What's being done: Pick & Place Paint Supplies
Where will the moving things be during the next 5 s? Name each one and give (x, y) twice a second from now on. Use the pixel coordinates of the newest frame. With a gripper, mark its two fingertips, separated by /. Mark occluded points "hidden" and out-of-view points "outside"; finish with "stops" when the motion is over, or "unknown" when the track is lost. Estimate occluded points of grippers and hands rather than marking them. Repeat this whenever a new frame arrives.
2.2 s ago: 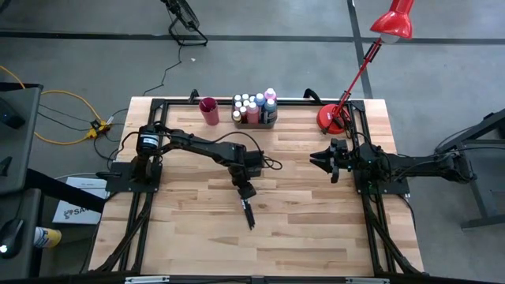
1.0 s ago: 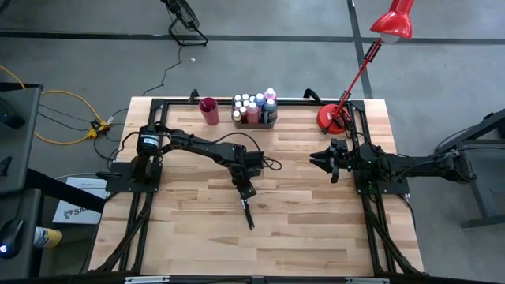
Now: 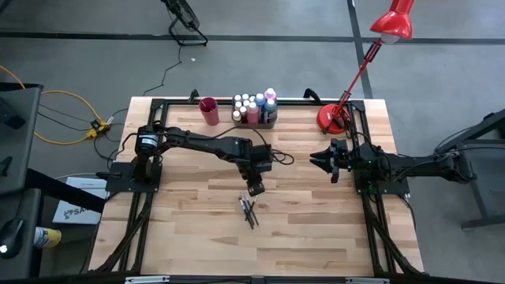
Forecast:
dark-handled paintbrush: (251, 210) (260, 204) (264, 202) (264, 202) (263, 201) stops
dark-handled paintbrush: (250, 209) (257, 207) (261, 205) (260, 206) (259, 206) (261, 205) (263, 204) (253, 209) stops
robot's left gripper: (259, 187)/(259, 187) (256, 181)/(257, 182) (252, 171)/(259, 178) (258, 183)/(256, 192) (261, 180)/(253, 187) (266, 180)/(257, 185) (267, 180)/(259, 185) (266, 181)/(257, 185) (261, 183)/(254, 186) (254, 187)/(254, 187) (255, 186)/(255, 186)

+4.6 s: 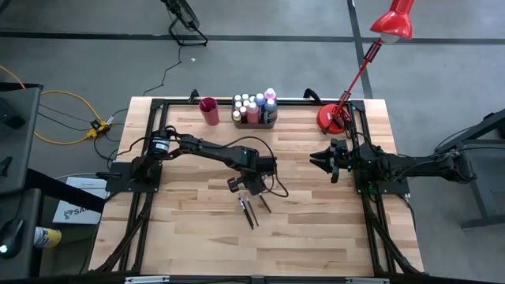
dark-handled paintbrush: (261, 198) (265, 197) (263, 177) (264, 162) hidden hidden hidden hidden hidden hidden hidden
robot's left gripper: (253, 187)/(253, 188) (256, 185)/(256, 185) (242, 160)/(242, 160) (231, 130)/(231, 130) (208, 86)/(208, 86) (191, 76)/(191, 76) (185, 87)/(185, 87) (191, 87)/(191, 87) (196, 89)/(194, 91) (202, 90)/(196, 97) (222, 134)/(224, 142)

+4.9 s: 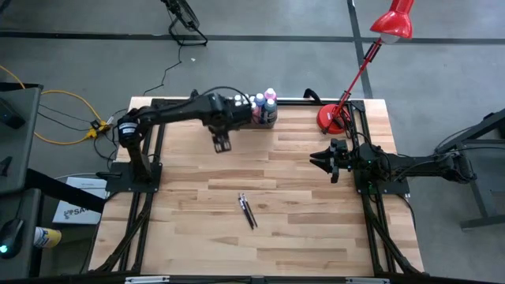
robot's left gripper: (217, 126)/(218, 134) (228, 160)/(231, 168) (238, 183)/(245, 187) (245, 185)/(252, 187) (238, 186)/(246, 188) (233, 190)/(242, 190) (236, 193)/(244, 193) (234, 194)/(242, 194) (236, 194)/(238, 194) (235, 194)/(236, 194) (231, 192)/(232, 192)

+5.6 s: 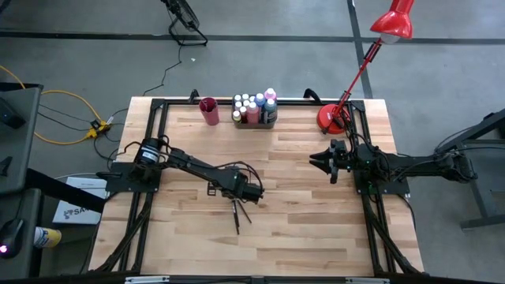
dark-handled paintbrush: (242, 207) (242, 207) (242, 207) (242, 207) (243, 209) (245, 212) (245, 213) (245, 213) (249, 215) (256, 221) (259, 228)
dark-handled paintbrush: (235, 217) (235, 217) (235, 217) (235, 217) (235, 217) (236, 217) (236, 217) (219, 216) (207, 214) (201, 214) (199, 214)
robot's left gripper: (229, 189)/(230, 189) (226, 188)/(232, 188) (222, 189)/(229, 190) (218, 190)/(225, 191) (222, 194)/(229, 195) (226, 199)/(233, 200) (229, 199)/(232, 200) (231, 199)/(231, 199) (241, 182)/(242, 182) (226, 133)/(226, 133) (204, 97)/(204, 97)

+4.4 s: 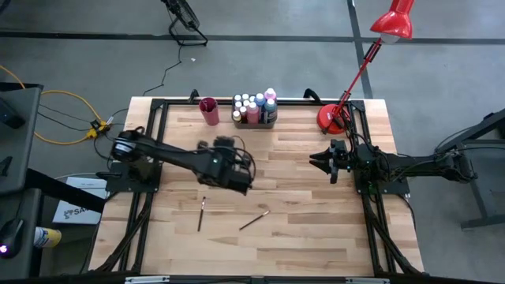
dark-handled paintbrush: (255, 220) (258, 227) (261, 232) (261, 232) (260, 229) (257, 225) (254, 219) (251, 214) (246, 207) (241, 201) (236, 196)
robot's left gripper: (232, 143)/(232, 143) (207, 103)/(207, 103) (198, 82)/(198, 82) (203, 83)/(203, 83) (207, 94)/(207, 94) (205, 97)/(210, 97) (200, 121)/(208, 123) (197, 162)/(205, 163) (198, 187)/(207, 188) (199, 194)/(207, 195) (198, 198)/(206, 199)

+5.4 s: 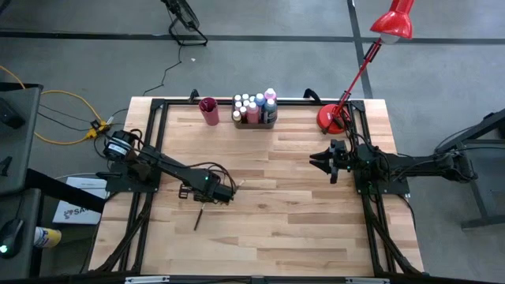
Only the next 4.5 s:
dark-handled paintbrush: (233, 192) (228, 188) stops
dark-handled paintbrush: (200, 214) (202, 202) hidden hidden hidden hidden hidden hidden (208, 108) (208, 108)
robot's left gripper: (202, 199)/(204, 199) (205, 191)/(205, 191) (216, 138)/(216, 138) (208, 104)/(208, 104) (218, 83)/(218, 83) (219, 84)/(219, 84) (218, 88)/(219, 88) (210, 94)/(215, 96) (225, 138)/(228, 143) (236, 162)/(238, 167)

